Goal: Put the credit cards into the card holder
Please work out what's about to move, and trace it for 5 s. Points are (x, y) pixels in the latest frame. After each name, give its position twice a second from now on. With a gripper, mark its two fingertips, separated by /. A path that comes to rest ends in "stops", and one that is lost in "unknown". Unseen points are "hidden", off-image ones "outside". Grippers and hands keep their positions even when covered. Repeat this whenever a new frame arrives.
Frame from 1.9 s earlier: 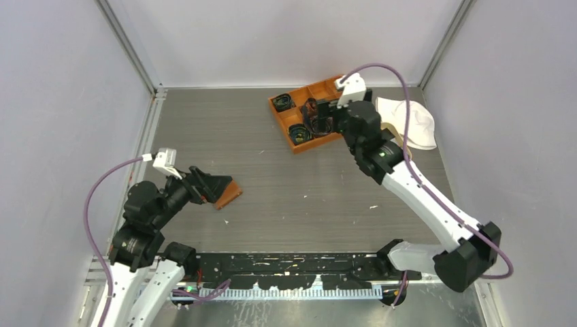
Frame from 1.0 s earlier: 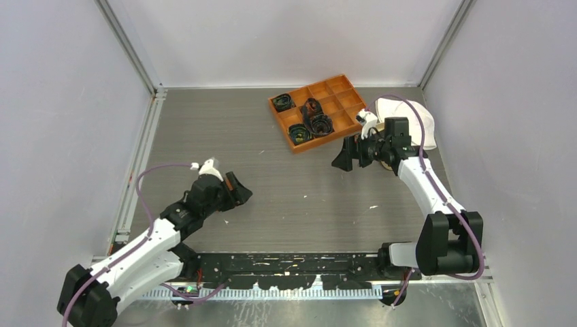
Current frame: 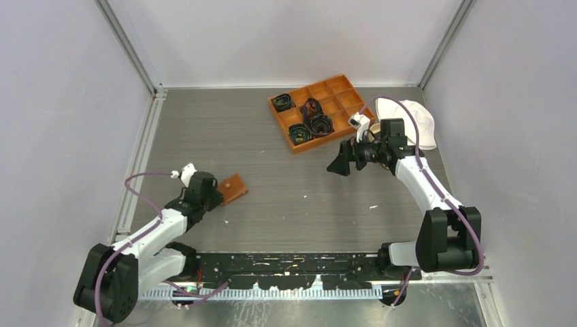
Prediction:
brown leather card holder: (232, 189) (264, 199) (307, 216) (311, 218) (312, 217) (313, 214) (311, 210) (309, 207) stops
robot's left gripper: (217, 198)/(220, 195) (250, 199)/(251, 199) (295, 207)/(296, 207) (299, 209)/(300, 209) (300, 208)/(300, 209) (293, 193)/(299, 198) (267, 199)/(279, 198) (283, 210)/(297, 200) (290, 208)/(303, 194) (293, 209)/(302, 200) (297, 202)/(298, 202)
robot's right gripper: (328, 168)/(341, 159) (319, 204)/(320, 180) (313, 221)/(306, 204) (315, 221)/(311, 209) (313, 211)/(313, 211) (315, 200)/(315, 200) (309, 187)/(309, 187) (306, 183)/(306, 183) (306, 183)/(306, 183) (306, 183)/(306, 183) (313, 176)/(313, 176)

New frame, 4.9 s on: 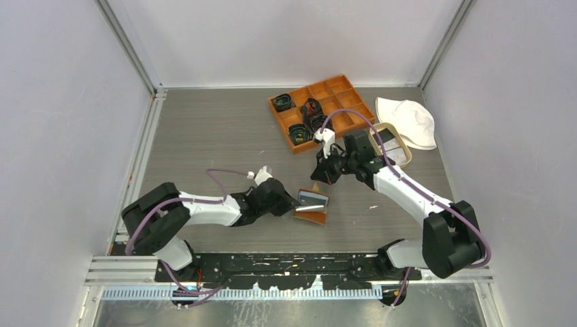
robot's left gripper: (297, 203)/(298, 202) (297, 196)/(304, 195) (291, 185)/(303, 189) (290, 198)/(305, 193) (293, 215)/(310, 208) (292, 207)/(292, 207) (292, 200)/(293, 200) stops
robot's right gripper: (312, 176)/(312, 176) (319, 178)/(319, 178) (321, 181)/(321, 181) (318, 179)/(318, 179) (318, 179)/(318, 179) (320, 178)/(320, 178) (330, 181)/(330, 181) (319, 174)/(322, 171) (319, 189)/(323, 186) (320, 192)/(325, 189) (314, 194)/(316, 193)

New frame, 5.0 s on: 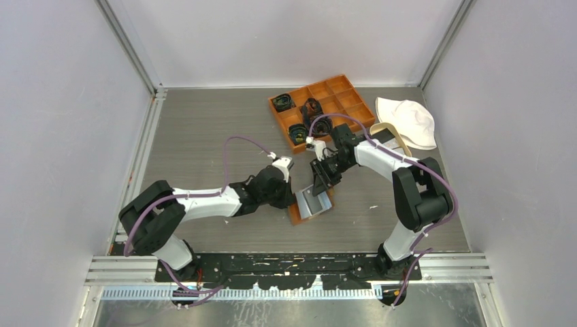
beige oval tray: (390, 145) (390, 145) (390, 145) (390, 145) (390, 145) (390, 145) (390, 145) (389, 147) (365, 160) (361, 162) (359, 162)
black credit card: (383, 136) (383, 136) (383, 136) (383, 136) (383, 136) hidden (383, 136) (383, 138) (372, 153) hidden hidden
robot's left gripper: (293, 199)/(294, 200) (295, 198)/(296, 198) (294, 198)/(295, 198) (280, 193)/(290, 195) (286, 195)/(293, 197) (271, 158)/(289, 168) (244, 177)/(261, 191) (245, 176)/(260, 191) (242, 174)/(258, 189) stops
robot's right gripper: (313, 195)/(316, 193) (303, 199)/(306, 198) (304, 200)/(306, 198) (305, 202)/(307, 201) (308, 198)/(310, 196) (350, 148)/(372, 137) (385, 145)/(391, 145) (389, 162)/(390, 162) (345, 168)/(346, 168) (352, 162)/(359, 161) (354, 168)/(361, 167)

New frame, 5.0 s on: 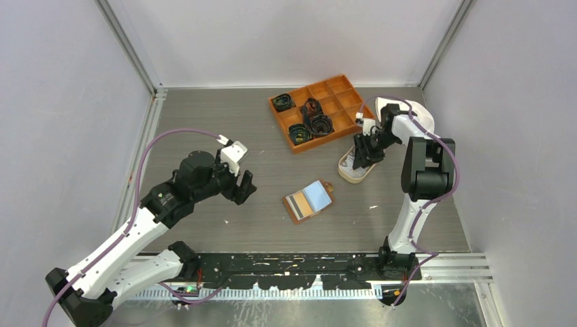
robot's right gripper: (354, 168)/(361, 167) (347, 167)/(353, 168) (346, 169)/(351, 170) (346, 172)/(346, 173) (352, 166)/(353, 167) (352, 163)/(354, 165) (355, 161)/(357, 164) (361, 160)/(363, 163) (366, 160)/(368, 163) (370, 160)/(372, 162) (377, 162)/(377, 162)

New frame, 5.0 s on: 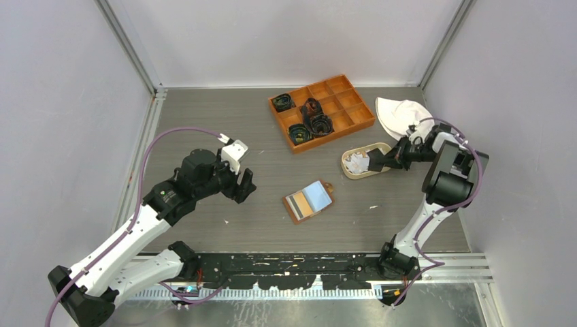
black credit card: (379, 160) (389, 153) (343, 147) (323, 146) (314, 151) (304, 157) (304, 198) (307, 209) (306, 209) (305, 208) (302, 202)
robot's left gripper: (241, 173)/(256, 186) (242, 173)/(258, 188) (272, 187)/(283, 192) (305, 172)/(313, 176) (312, 154)/(315, 156) (301, 158)/(302, 158) (298, 207)/(298, 207) (305, 208)/(305, 209) (298, 205)/(302, 217) (301, 194)/(304, 202) (303, 195)/(303, 196)
robot's right gripper: (377, 162)/(378, 163) (398, 155)/(398, 156) (347, 142)/(347, 142) (329, 141)/(329, 141) (322, 147)/(322, 147) (319, 162)/(323, 153) (322, 206)/(319, 185) (310, 206)/(309, 201) (308, 205)/(308, 205) (308, 205)/(308, 205) (311, 206)/(308, 195)

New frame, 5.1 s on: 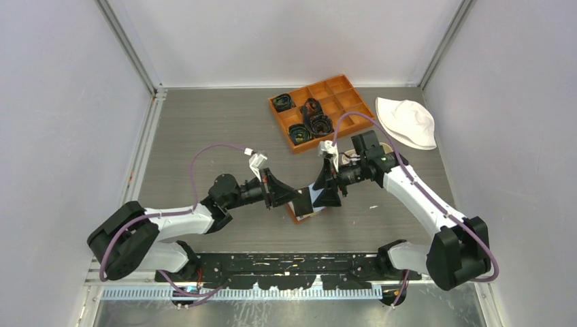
robot's left gripper: (300, 193)/(300, 193) (288, 196)/(288, 196) (289, 195)/(290, 195) (292, 192)/(292, 192) (293, 190)/(293, 190) (294, 193)/(294, 192) (296, 192)/(297, 192) (298, 195)/(298, 195) (300, 196)/(300, 196) stops
robot's right gripper: (313, 204)/(313, 188) (328, 205)/(329, 184) (332, 212)/(326, 194) (333, 211)/(329, 201) (332, 214)/(328, 205) stops

